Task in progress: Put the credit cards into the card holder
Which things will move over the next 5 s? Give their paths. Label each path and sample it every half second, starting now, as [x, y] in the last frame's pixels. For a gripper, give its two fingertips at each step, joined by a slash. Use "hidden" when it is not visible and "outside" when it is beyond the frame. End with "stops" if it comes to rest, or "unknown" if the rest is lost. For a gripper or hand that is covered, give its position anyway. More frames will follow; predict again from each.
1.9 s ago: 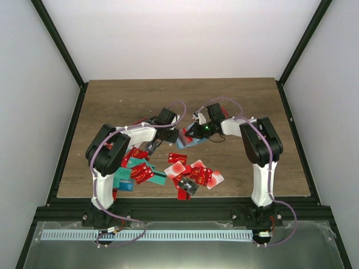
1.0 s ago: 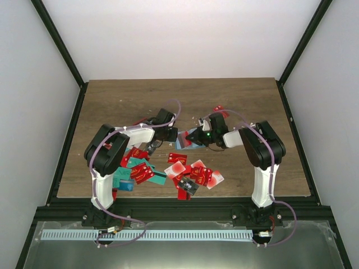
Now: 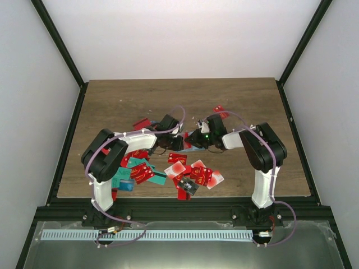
robot's left gripper: [181, 146]/[182, 146] [180, 144]/[181, 144] [179, 142]/[180, 142] [190, 133]/[192, 134] [191, 141]/[193, 141] [187, 139]/[189, 139] [182, 137]/[185, 138] [167, 154]/[172, 155] [170, 173]/[174, 175] [171, 183]/[175, 185] [172, 190]/[177, 192]
robot's right gripper: [185, 141]/[186, 142] [187, 140]/[191, 141] [194, 139]/[196, 140] [194, 139]/[195, 140] [195, 141]/[195, 141] [195, 140]/[195, 140] [195, 141]/[195, 141] [194, 141]/[194, 141] [191, 137]/[194, 137] [196, 161]/[203, 162] [190, 186]/[197, 186]

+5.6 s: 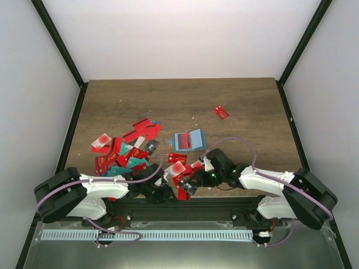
black VIP card: [188, 186] [188, 186] [188, 186] [191, 190] [194, 194] [196, 198] stops
red card with dark stripe: [184, 192] [184, 192] [184, 192] [186, 190] [188, 189] stops
white card with red circles: [175, 170] [175, 170] [175, 170] [178, 167] [181, 165] stops
robot's left gripper: [171, 202]/[177, 201] [180, 203]/[186, 201] [183, 202]/[187, 200] [183, 200]/[189, 196] [184, 198]/[184, 198] [174, 182]/[174, 182] [183, 178]/[184, 178] [187, 184]/[188, 184] [189, 185]/[190, 185] [186, 190]/[192, 191] [189, 189]/[195, 191]
robot's right gripper: [189, 182]/[195, 183] [190, 184]/[196, 184] [189, 182]/[195, 182] [190, 181]/[196, 182] [191, 183]/[197, 183] [191, 182]/[196, 182] [194, 183]/[203, 182] [195, 191]/[203, 190] [196, 195]/[202, 194] [194, 191]/[201, 190] [195, 191]/[202, 191]

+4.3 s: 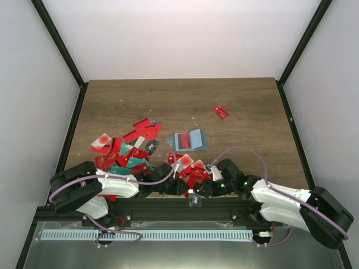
black VIP card: [195, 198] [195, 198] [196, 198] [196, 197] [195, 182] [193, 164] [193, 161] [194, 159] [194, 157] [186, 140] [183, 134]
robot's left gripper: [187, 188]/[189, 189] [188, 189]/[194, 190] [192, 193]/[196, 195] [194, 196]/[194, 196] [189, 158]/[190, 158] [190, 159]/[190, 159] [191, 159]/[191, 159] [188, 157]/[191, 159] [191, 156]/[191, 156] [180, 135]/[180, 135] [182, 131]/[183, 131]
robot's right gripper: [195, 192]/[202, 191] [194, 191]/[201, 191] [199, 188]/[205, 188] [200, 187]/[206, 187] [195, 158]/[204, 156] [194, 156]/[198, 153] [195, 159]/[195, 159] [196, 153]/[196, 153] [195, 152]/[195, 152] [192, 134]/[198, 135] [189, 131]/[194, 132]

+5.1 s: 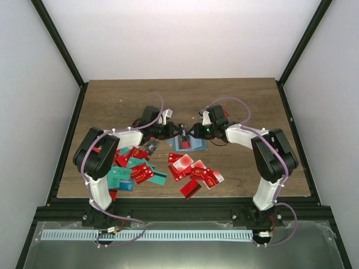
black VIP card: [183, 133] [184, 135] [186, 136] [186, 136] [187, 136] [189, 138] [190, 140] [192, 141] [193, 141] [194, 141] [196, 141]
robot's left gripper: [181, 131]/[182, 131] [182, 135]/[182, 135] [184, 135]/[184, 135] [184, 135]/[184, 135] [184, 135]/[184, 135] [187, 138]/[187, 138] [188, 139]/[189, 139] [189, 140]/[189, 140] [189, 140]/[189, 140] [191, 140]/[191, 140] [193, 139]/[194, 139]
robot's right gripper: [189, 132]/[194, 133] [194, 135]/[199, 135] [194, 135]/[199, 136] [194, 135]/[199, 136] [194, 135]/[199, 136] [194, 135]/[199, 136] [195, 135]/[200, 136] [199, 134]/[204, 135] [205, 139]/[207, 140] stops

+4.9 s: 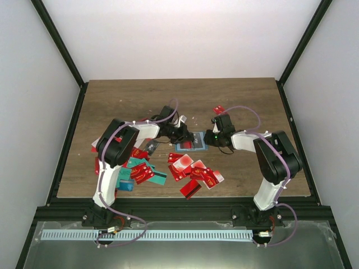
blue card holder: [191, 142] [189, 142] [184, 141] [183, 140] [183, 140] [183, 140] [183, 140] [184, 140] [185, 140] [187, 140] [190, 139]
red card with dark stripe: [185, 141] [183, 141] [178, 141] [178, 139] [178, 138] [178, 138] [178, 138] [179, 138] [180, 139] [183, 139] [186, 140]
robot's left gripper: [193, 139]/[193, 139] [190, 140]/[194, 138] [186, 139]/[192, 138] [187, 139]/[193, 138] [187, 138]/[193, 137] [179, 136]/[191, 136] [164, 131]/[176, 133] [164, 131]/[172, 132] [166, 135]/[169, 135] [169, 137]/[172, 138] [173, 140]/[176, 140]
robot's right gripper: [204, 139]/[206, 139] [202, 139]/[204, 140] [201, 139]/[203, 139] [200, 142]/[200, 142] [200, 142]/[200, 142] [200, 138]/[200, 138] [202, 135]/[204, 136] [196, 138]/[204, 141] [192, 141]/[199, 145] [192, 139]/[198, 144] [194, 136]/[201, 140]

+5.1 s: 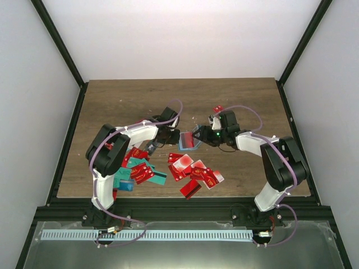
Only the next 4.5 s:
robot's left gripper: [174, 140]/[177, 141] [176, 141]/[178, 141] [178, 142]/[181, 142] [179, 142]/[181, 142] [180, 135]/[185, 135] [183, 133]/[186, 134] [183, 133]/[186, 134] [180, 130]/[187, 132] [170, 131]/[175, 131] [187, 128]/[189, 128]
robot's right gripper: [192, 135]/[199, 139] [186, 136]/[193, 139] [184, 137]/[189, 139] [185, 137]/[189, 139] [186, 137]/[189, 138] [191, 131]/[194, 132] [191, 136]/[192, 136] stops

